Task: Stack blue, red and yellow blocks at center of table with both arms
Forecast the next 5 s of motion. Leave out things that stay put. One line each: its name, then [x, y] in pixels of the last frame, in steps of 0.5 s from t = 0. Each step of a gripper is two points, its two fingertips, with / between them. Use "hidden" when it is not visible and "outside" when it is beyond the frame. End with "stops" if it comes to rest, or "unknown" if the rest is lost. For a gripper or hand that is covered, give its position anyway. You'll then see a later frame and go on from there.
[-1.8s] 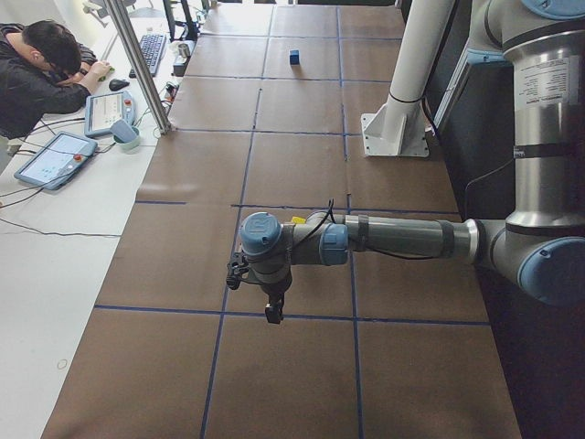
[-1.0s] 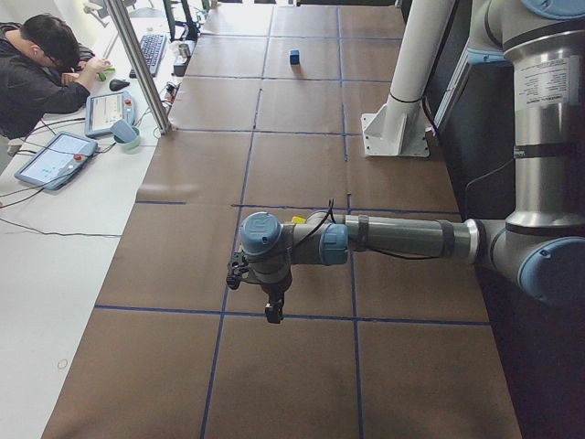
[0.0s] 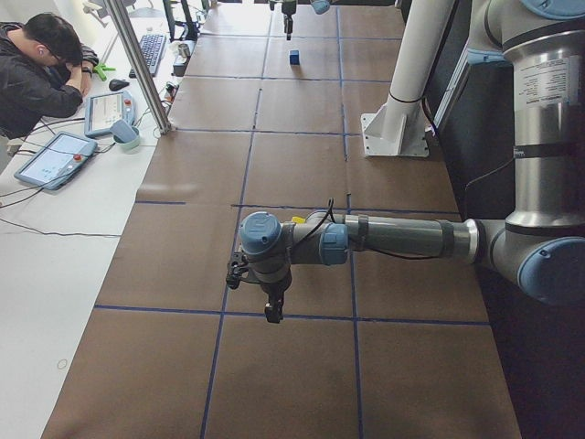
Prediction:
blue block: [294, 57] [294, 57] [294, 57] [294, 57] [293, 59] [287, 67] [282, 76] [280, 90] [281, 109] [282, 127] [282, 129]
robot's right gripper: [290, 42]/[288, 35] [293, 49]/[290, 42] [296, 54]/[293, 46] [298, 59]/[295, 51] [298, 62]/[295, 54] [297, 63]/[294, 58] [287, 74]/[286, 70] [276, 107]/[276, 101] [279, 131]/[281, 124] [284, 137]/[285, 129] [284, 137]/[285, 127]

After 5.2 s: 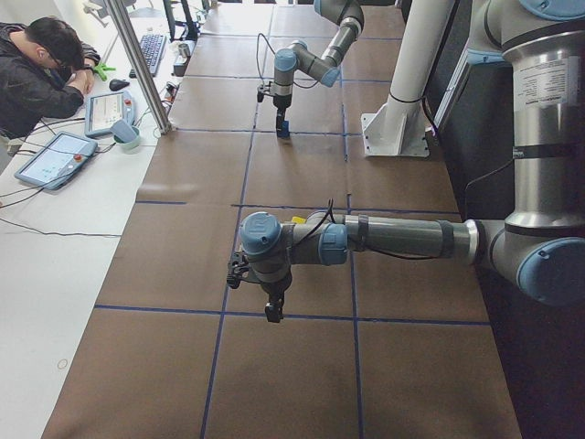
robot's left gripper: [280, 317]/[286, 286] [280, 317]/[286, 286] [278, 314]/[285, 283] [263, 299]/[273, 270] [239, 276]/[252, 249] [236, 258]/[252, 234] [249, 248]/[262, 226] [255, 247]/[267, 226] [252, 247]/[263, 227] [249, 246]/[260, 227] [251, 243]/[258, 232]
robot's right gripper: [281, 135]/[283, 124] [263, 111]/[266, 99] [256, 69]/[257, 58] [274, 33]/[270, 24] [297, 8]/outside [303, 1]/outside stops

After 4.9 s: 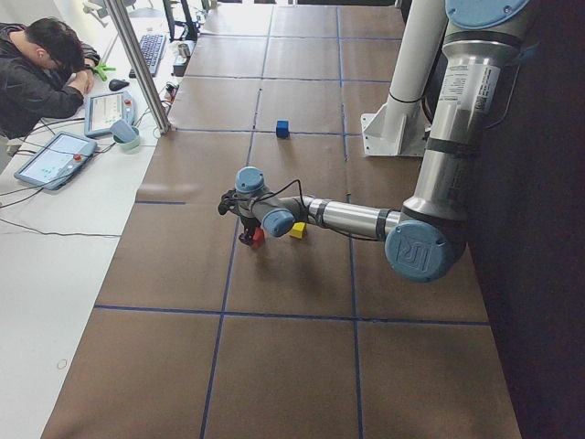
red block: [256, 238] [255, 213] [254, 189] [259, 162] [277, 129] [284, 117] stops
robot's left gripper: [250, 244]/[258, 231] [250, 238]/[257, 227] [244, 207]/[249, 196] [258, 164]/[261, 154] [279, 129]/[280, 120] [283, 123]/[284, 115] [283, 124]/[284, 116] [286, 126]/[287, 118] [285, 125]/[286, 117] stops

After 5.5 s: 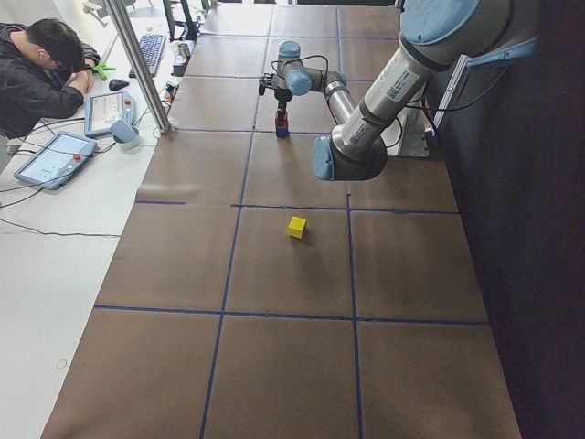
yellow block: [297, 227] [297, 227] [297, 227] [297, 227] [297, 227] [297, 227] [297, 226] [298, 224] [299, 222] [297, 191] [293, 150]
robot's left gripper: [280, 127]/[281, 117] [277, 125]/[279, 113] [261, 129]/[265, 113] [257, 175]/[266, 157] [275, 221]/[283, 200] [285, 229]/[291, 208] [293, 231]/[298, 211] [294, 237]/[300, 218] [297, 234]/[301, 222] [299, 212]/[302, 201] [290, 153]/[293, 143]

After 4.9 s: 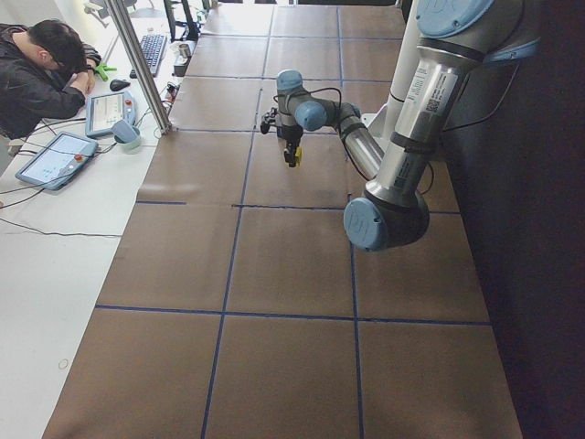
yellow block: [294, 156] [288, 134] [282, 111] [280, 105] [280, 107] stops
robot's left gripper: [292, 169]/[295, 159] [286, 124]/[288, 115] [280, 112]/[280, 104] [279, 115]/[280, 107] [280, 117]/[280, 109] [280, 118]/[280, 110] [279, 118]/[280, 110] [280, 119]/[280, 111] [280, 119]/[281, 110] [279, 114]/[281, 100] [274, 120]/[278, 104]

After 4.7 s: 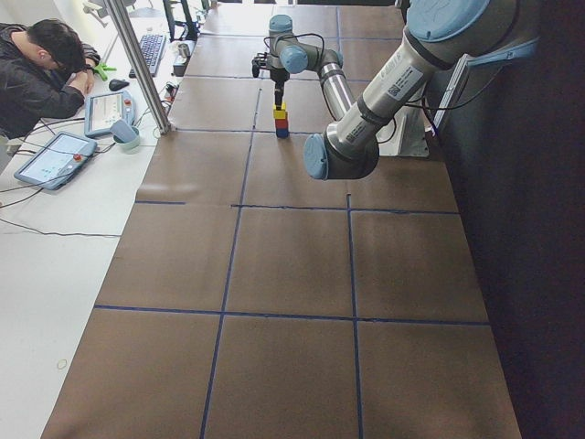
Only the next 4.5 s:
robot's left gripper: [279, 111]/[280, 97] [267, 138]/[273, 120] [249, 205]/[260, 184] [253, 280]/[264, 251] [261, 316]/[271, 284] [262, 333]/[273, 300] [267, 330]/[277, 297] [272, 330]/[282, 297] stops

